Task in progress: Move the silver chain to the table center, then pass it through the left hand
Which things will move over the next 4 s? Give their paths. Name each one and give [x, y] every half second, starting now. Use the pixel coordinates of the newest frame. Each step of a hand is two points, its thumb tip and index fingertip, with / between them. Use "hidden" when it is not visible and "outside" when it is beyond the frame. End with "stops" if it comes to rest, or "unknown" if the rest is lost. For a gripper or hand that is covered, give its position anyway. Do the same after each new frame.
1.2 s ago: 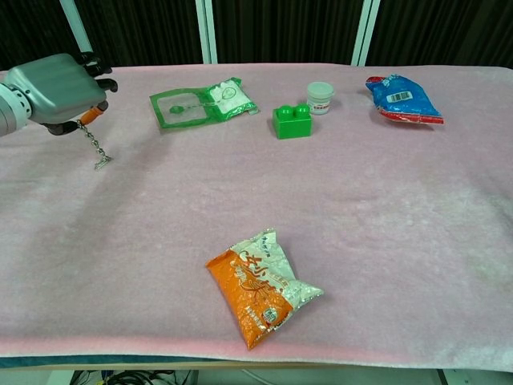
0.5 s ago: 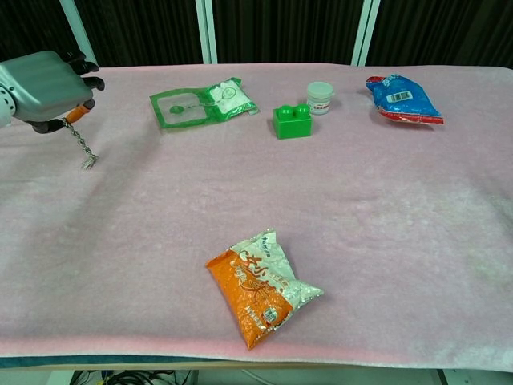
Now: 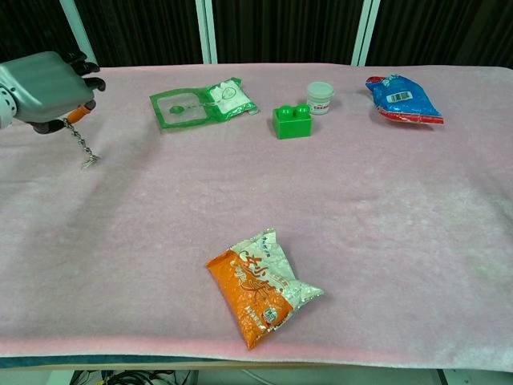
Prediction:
silver chain: [83, 144] [80, 140] [113, 135] [153, 134] [221, 145] [260, 161] [256, 177] [251, 182] [251, 182]
left robot hand: [63, 124]/[70, 120] [59, 118]/[66, 115] [90, 116]/[96, 112] [129, 116]/[135, 111] [197, 129]/[201, 125] [236, 147]/[241, 141] [218, 162]/[237, 135] [121, 152]/[164, 85] [16, 124]/[67, 39]

